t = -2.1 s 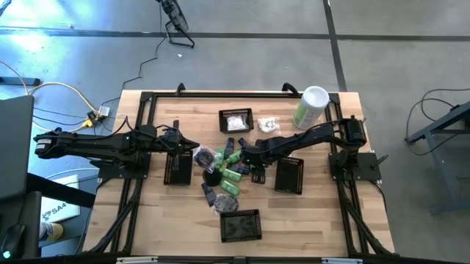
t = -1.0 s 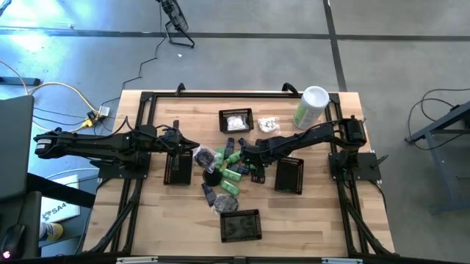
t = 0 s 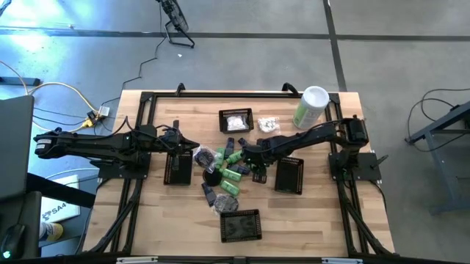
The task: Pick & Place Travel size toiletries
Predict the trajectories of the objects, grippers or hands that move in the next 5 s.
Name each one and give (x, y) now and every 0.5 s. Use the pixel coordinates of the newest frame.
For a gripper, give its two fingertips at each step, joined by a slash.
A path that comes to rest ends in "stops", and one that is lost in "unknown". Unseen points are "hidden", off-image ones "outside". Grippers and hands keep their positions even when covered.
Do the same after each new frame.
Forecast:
small green bottle: (257, 165) (265, 158) (277, 158) (287, 164) (287, 169) (286, 171) (286, 172) stops
robot's right gripper: (255, 169)/(256, 162) (262, 163)/(264, 156) (277, 160)/(282, 153) (287, 169)/(293, 163) (285, 171)/(292, 166) (287, 175)/(294, 171) (287, 175)/(293, 171) (286, 176)/(293, 170) (286, 175)/(292, 170) (299, 166)/(299, 166) (309, 163)/(309, 163)

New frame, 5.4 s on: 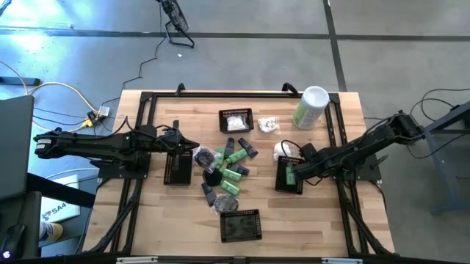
robot's right gripper: (308, 162)/(308, 162) (304, 162)/(304, 162) (301, 154)/(301, 154) (278, 146)/(278, 146) (265, 141)/(265, 141) (258, 144)/(258, 144) (250, 138)/(250, 138) (236, 142)/(236, 142) (243, 142)/(245, 139) (246, 151)/(250, 144) (240, 147)/(246, 139)

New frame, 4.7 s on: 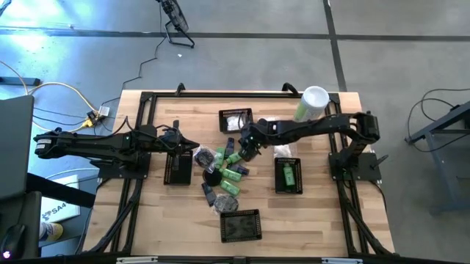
small dark blue bottle: (248, 147) (248, 147) (248, 148) (249, 148) (248, 147) (247, 147) (245, 148) (235, 134) (234, 132) (231, 133) (229, 136)
robot's left gripper: (200, 145)/(200, 145) (199, 146)/(199, 146) (199, 146)/(199, 146) (199, 146)/(199, 146) (199, 146)/(199, 146) (199, 146)/(199, 146) (199, 146)/(199, 146) (201, 140)/(201, 142) (208, 134)/(209, 141) (219, 136)/(219, 142) (232, 135)/(231, 143)
robot's right gripper: (242, 145)/(246, 139) (239, 145)/(246, 137) (240, 145)/(247, 138) (239, 146)/(245, 140) (238, 144)/(242, 140) (237, 144)/(240, 141) (233, 145)/(236, 141) (230, 133)/(232, 128) (229, 131)/(230, 125) (226, 133)/(226, 126) (224, 133)/(225, 126)

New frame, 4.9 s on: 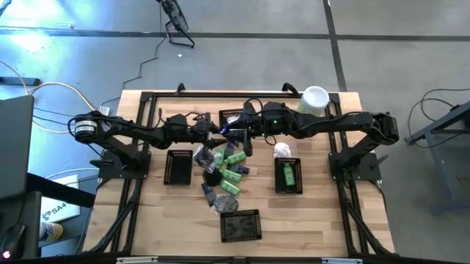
small dark blue bottle: (230, 135) (226, 139) (229, 147) (230, 149) (232, 155) (235, 159) (238, 162) (240, 164) (240, 164) (239, 163) (238, 159)
robot's left gripper: (231, 134)/(230, 141) (233, 143)/(231, 151) (234, 146)/(231, 154) (234, 148)/(230, 157) (243, 154)/(238, 162) (239, 156)/(233, 164) (241, 152)/(235, 159) (241, 153)/(234, 160) (239, 156)/(232, 163) (241, 154)/(234, 161) (244, 147)/(238, 154)
robot's right gripper: (224, 133)/(225, 128) (223, 137)/(223, 131) (228, 148)/(225, 141) (228, 150)/(225, 143) (230, 156)/(226, 149) (239, 158)/(234, 151) (241, 163)/(236, 155) (244, 166)/(239, 158) (242, 167)/(237, 160) (243, 165)/(237, 158) (240, 163)/(235, 156)

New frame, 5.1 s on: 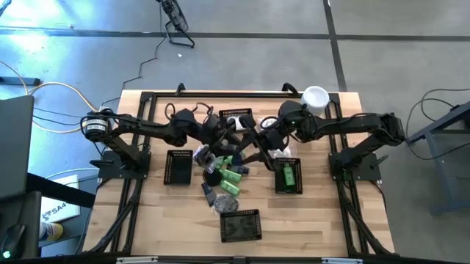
small dark blue bottle: (238, 158) (236, 150) (236, 145) (236, 143) (236, 139) (238, 131) (248, 130) (248, 133) (248, 136) (234, 130) (220, 132)
robot's left gripper: (244, 145)/(239, 152) (243, 141)/(239, 146) (241, 143)/(240, 144) (241, 144)/(241, 144) (240, 133)/(240, 133) (239, 131)/(239, 131) (238, 133)/(238, 133) (236, 136)/(236, 136) (233, 141)/(233, 141) (218, 136)/(218, 136) (200, 135)/(200, 135)
robot's right gripper: (240, 162)/(235, 154) (239, 154)/(235, 146) (239, 145)/(235, 137) (239, 143)/(235, 135) (237, 141)/(234, 133) (238, 134)/(235, 124) (259, 130)/(256, 112) (267, 134)/(265, 117) stops

